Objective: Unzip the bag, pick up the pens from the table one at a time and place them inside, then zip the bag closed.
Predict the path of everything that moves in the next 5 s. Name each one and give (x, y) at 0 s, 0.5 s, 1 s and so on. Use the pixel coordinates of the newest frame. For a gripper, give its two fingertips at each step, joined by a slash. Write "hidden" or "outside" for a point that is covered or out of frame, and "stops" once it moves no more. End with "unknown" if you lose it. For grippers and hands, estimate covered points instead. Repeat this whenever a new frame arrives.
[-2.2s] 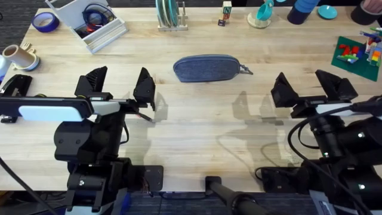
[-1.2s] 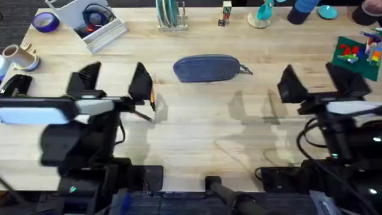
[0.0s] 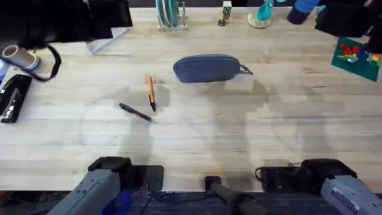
robot's left gripper: (71, 21)/(117, 17) (92, 30)/(131, 27) (101, 25)/(138, 27) outside/(137, 8) (144, 9)/(156, 36) (157, 25)/(162, 50) (167, 42)/(169, 62) (181, 51)/(181, 70) (186, 58)/(185, 66) (186, 62)/(186, 62) (185, 62)/(185, 62)
robot's right gripper: (324, 14)/(368, 18) (299, 26)/(337, 29) (299, 26)/(336, 29) (299, 26)/(336, 29) (299, 26)/(336, 29) (299, 26)/(336, 29) (299, 26)/(336, 29) (299, 26)/(337, 29) (299, 26)/(337, 29) (299, 26)/(337, 29) (299, 30)/(334, 18)

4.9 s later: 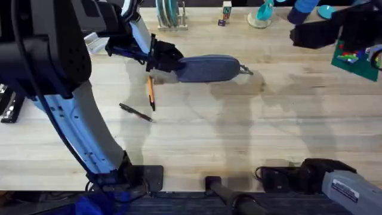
robot's right gripper: (294, 31)/(330, 21) (296, 43)/(323, 22) (286, 52)/(306, 34) (279, 51)/(295, 32) (272, 54)/(283, 35) (261, 60)/(269, 42) (251, 65)/(257, 46) (246, 73)/(250, 55) (239, 75)/(242, 59) (239, 70)/(241, 63) (240, 67)/(240, 67)

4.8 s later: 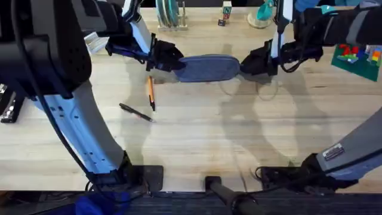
robot's left gripper: (185, 61)/(185, 62) (185, 61)/(185, 61) (185, 61)/(185, 61) (185, 61)/(185, 61) (185, 61)/(185, 61) (185, 61)/(185, 61) (185, 61)/(185, 61) (184, 61)/(184, 61) (183, 61)/(183, 61) (184, 59)/(184, 64) (185, 51)/(184, 73)
robot's right gripper: (240, 67)/(240, 67) (240, 67)/(240, 67) (243, 62)/(243, 62) (242, 55)/(242, 55) (227, 49)/(227, 49) (209, 51)/(209, 51) (196, 53)/(196, 53) (192, 53)/(192, 53) (189, 53)/(190, 53) (184, 56)/(188, 49) (173, 68)/(184, 47)

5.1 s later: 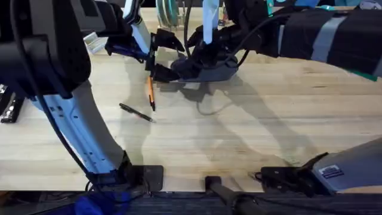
robot's left gripper: (184, 51)/(184, 72) (165, 31)/(167, 54) (144, 18)/(156, 32) (124, 5)/(147, 16) (127, 7)/(158, 22) stops
robot's right gripper: (174, 67)/(185, 46) (184, 38)/(204, 18) (206, 40)/(229, 28) (224, 30)/(243, 21) (249, 27)/(249, 27) (257, 30)/(257, 30) (258, 39)/(258, 39) (247, 42)/(247, 42) (235, 45)/(235, 45) (229, 54)/(229, 54) (225, 58)/(225, 58)

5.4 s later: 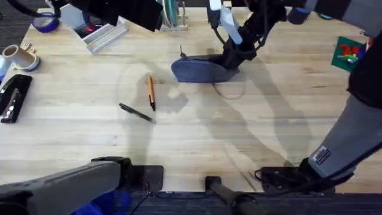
robot's left gripper: (124, 6)/(157, 21) (124, 6)/(157, 21) (124, 6)/(157, 21) (124, 7)/(157, 22) (124, 7)/(157, 22) (122, 7)/(156, 21) (82, 9)/(131, 23) (58, 27)/(115, 39) (84, 66)/(129, 69) (93, 77)/(134, 76) (75, 104)/(111, 78)
robot's right gripper: (222, 66)/(222, 66) (222, 69)/(221, 66) (223, 77)/(219, 57) (222, 77)/(219, 56) (224, 58)/(224, 32) (234, 40)/(240, 4) (250, 32)/outside (274, 51)/(305, 18) (278, 61)/(311, 33) stops

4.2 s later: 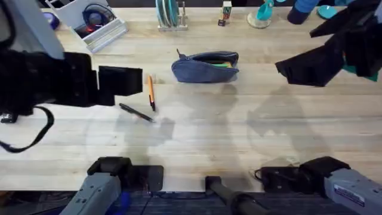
black pen: (137, 113) (137, 113) (137, 113) (137, 113) (137, 113) (137, 113) (137, 113) (137, 113) (136, 113) (134, 106) (127, 87)
robot's left gripper: (90, 75)/(133, 78) (88, 82)/(129, 73) (80, 113)/(111, 84) (95, 112)/(121, 84) (119, 116)/(140, 92) (124, 128)/(142, 104) (126, 129)/(143, 108) (129, 125)/(141, 111) (137, 115)/(137, 115) (137, 114)/(137, 114) (128, 90)/(128, 90)

